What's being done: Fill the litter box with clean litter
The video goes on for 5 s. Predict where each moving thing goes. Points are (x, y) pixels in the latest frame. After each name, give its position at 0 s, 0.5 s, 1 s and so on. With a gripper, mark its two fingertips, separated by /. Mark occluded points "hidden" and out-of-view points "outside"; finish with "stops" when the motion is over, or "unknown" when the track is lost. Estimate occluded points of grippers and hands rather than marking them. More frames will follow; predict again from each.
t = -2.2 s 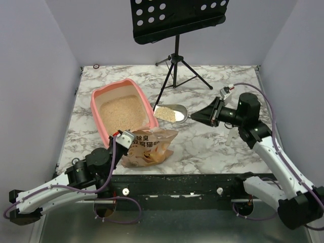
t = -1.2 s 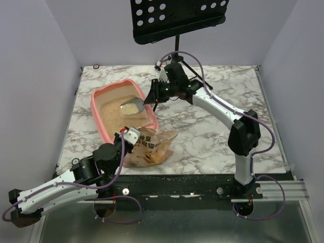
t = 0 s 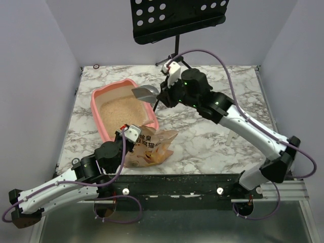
metal scoop: (148, 94) (176, 107) (179, 126) (175, 135) (167, 141) (161, 142) (157, 144) (156, 143) (158, 140) (161, 138) (168, 137)
robot's left gripper: (135, 128)/(135, 128) (138, 129)/(138, 129) (139, 130)/(139, 130) (140, 130)/(140, 130) (142, 131)/(142, 131) (141, 131)/(141, 131) (141, 131)/(141, 131) (141, 132)/(141, 132) (141, 131)/(141, 131) (141, 132)/(141, 132) (144, 132)/(144, 132)
robot's right gripper: (158, 96)/(161, 93) (190, 112)/(193, 110) (194, 128)/(196, 125) (188, 135)/(190, 131) (176, 141)/(178, 137) (167, 139)/(169, 137) (161, 146)/(163, 145) (157, 146)/(159, 146) (164, 139)/(165, 139) (175, 137)/(176, 137) (185, 135)/(186, 136)

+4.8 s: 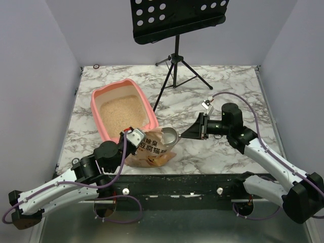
tan printed cat litter bag: (149, 148) (150, 149) (150, 149) (150, 149) (151, 149) (151, 148) (151, 148) (150, 148) (150, 147) (154, 144) (172, 134)
metal scoop: (165, 137) (173, 138) (178, 136) (179, 134) (176, 118) (154, 100) (141, 107) (132, 111) (146, 97) (162, 88) (189, 96)
robot's left gripper: (143, 132)/(143, 132) (145, 132)/(145, 132) (144, 132)/(144, 132) (138, 131)/(138, 131) (136, 131)/(136, 131) (136, 130)/(136, 130) (136, 129)/(136, 129) (136, 129)/(136, 129) (135, 128)/(135, 128) (138, 126)/(138, 126) (161, 116)/(161, 116)
robot's right gripper: (182, 135)/(183, 135) (191, 136)/(192, 137) (196, 137)/(197, 138) (198, 134)/(198, 136) (194, 119)/(195, 121) (171, 99)/(171, 100) (146, 103)/(149, 103) (137, 112)/(140, 110) (138, 100)/(140, 97) (179, 91)/(182, 89) (216, 105)/(220, 105)

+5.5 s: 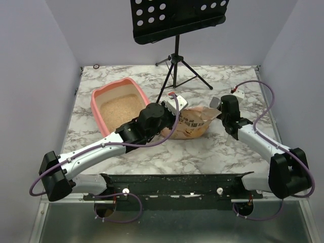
pink litter box: (124, 111) (124, 111) (124, 111) (124, 111) (124, 111) (118, 106) (105, 96) (102, 94) stops
tan printed cat litter bag: (190, 123) (187, 130) (187, 130) (185, 124) (185, 124) (185, 124) (185, 124) (185, 124) (185, 129) (185, 122) (185, 124)
metal scoop: (217, 104) (219, 106) (225, 113) stops
robot's left gripper: (180, 110)/(180, 110) (178, 116)/(178, 116) (176, 116)/(179, 119) (158, 118)/(164, 123) (161, 141)/(161, 141) (151, 133)/(151, 133) (136, 115)/(136, 115) (153, 110)/(156, 111) (160, 116)/(164, 119) (154, 122)/(158, 127) (158, 119)/(162, 127)
robot's right gripper: (219, 109)/(222, 110) (221, 110)/(225, 112) (217, 108)/(225, 112) (220, 112)/(230, 113) (218, 119)/(224, 118) (215, 123)/(221, 121) (214, 123)/(221, 122) (213, 123)/(221, 122) (210, 127)/(218, 125) stops

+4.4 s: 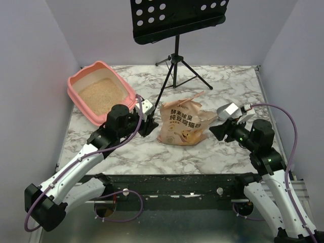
tan printed cat litter bag: (185, 122) (185, 124) (185, 125) (185, 125) (183, 125) (177, 128) (170, 132) (166, 133) stops
robot's left gripper: (155, 120)/(159, 124) (156, 121)/(161, 128) (161, 109)/(166, 118) (171, 107)/(174, 115) (176, 108)/(176, 108) (174, 112)/(174, 112) (156, 120)/(156, 120) (150, 122)/(150, 122) stops
robot's right gripper: (210, 127)/(218, 126) (209, 127)/(217, 126) (208, 129)/(215, 127) (207, 130)/(214, 127) (207, 130)/(214, 128) (207, 130)/(214, 128) (203, 122)/(210, 117) (193, 126)/(197, 116) (194, 124)/(195, 112) (192, 127)/(192, 116) (190, 125)/(188, 114)

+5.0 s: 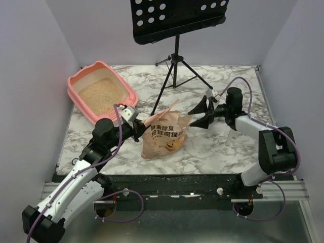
tan printed cat litter bag: (165, 134) (165, 134) (164, 134) (164, 134) (169, 138) (172, 144) (173, 152) (173, 159) (173, 161) stops
robot's left gripper: (151, 123)/(151, 123) (151, 123)/(151, 123) (151, 123)/(151, 123) (152, 123)/(152, 123) (152, 125)/(152, 125) (155, 133)/(155, 133) (157, 151)/(157, 151) (152, 158)/(152, 158) (149, 162)/(149, 162) stops
robot's right gripper: (190, 125)/(188, 114) (186, 123)/(185, 120) (186, 125)/(184, 121) (182, 123)/(182, 123) (189, 130)/(189, 130) (196, 137)/(196, 137) (199, 153)/(199, 153) (202, 164)/(202, 164) (205, 164)/(205, 164) (205, 148)/(208, 147) (181, 153)/(184, 150)

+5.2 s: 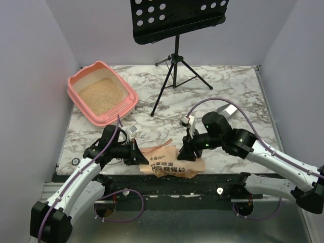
tan printed cat litter bag: (172, 161) (172, 161) (172, 161) (171, 161) (173, 149) (178, 144) (179, 146) (179, 146) (179, 149) (178, 149) (167, 138)
robot's left gripper: (149, 162)/(149, 162) (148, 161)/(148, 161) (148, 161)/(148, 161) (149, 160)/(149, 160) (149, 135)/(151, 135) (165, 135)/(168, 140) (175, 137)/(176, 145) (181, 139)/(182, 146) (175, 145)/(176, 152) (171, 146)/(171, 146) (160, 131)/(160, 131)
robot's right gripper: (177, 158)/(180, 153) (182, 179)/(183, 168) (181, 174)/(183, 163) (183, 170)/(183, 169) (186, 154)/(186, 154) (191, 150)/(191, 150) (191, 152)/(191, 152) (191, 152)/(191, 152) (190, 152)/(190, 152) (190, 150)/(190, 150) (179, 135)/(179, 135)

